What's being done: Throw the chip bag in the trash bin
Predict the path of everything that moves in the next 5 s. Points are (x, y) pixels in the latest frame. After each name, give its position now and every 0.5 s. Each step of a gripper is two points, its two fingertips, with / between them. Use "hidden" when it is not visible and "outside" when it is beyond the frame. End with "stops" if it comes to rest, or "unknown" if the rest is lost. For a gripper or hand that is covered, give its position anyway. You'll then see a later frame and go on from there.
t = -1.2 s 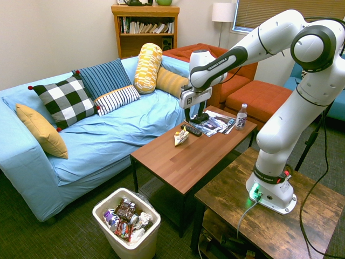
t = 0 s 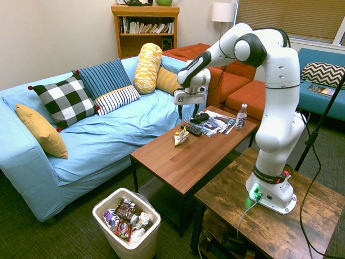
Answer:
yellow and white chip bag: (181, 137) (181, 137) (181, 137) (181, 137) (180, 137) (180, 137) (177, 132) (164, 123) (151, 139) (137, 162) (124, 185)
robot gripper: (181, 119)/(194, 117) (180, 125)/(193, 125) (179, 134)/(192, 133) (178, 138)/(190, 137) (179, 139)/(187, 138) (180, 139)/(183, 138) (178, 134)/(180, 133) (165, 125)/(167, 124) (152, 141)/(154, 140) (139, 164)/(141, 162) (126, 186)/(128, 185)

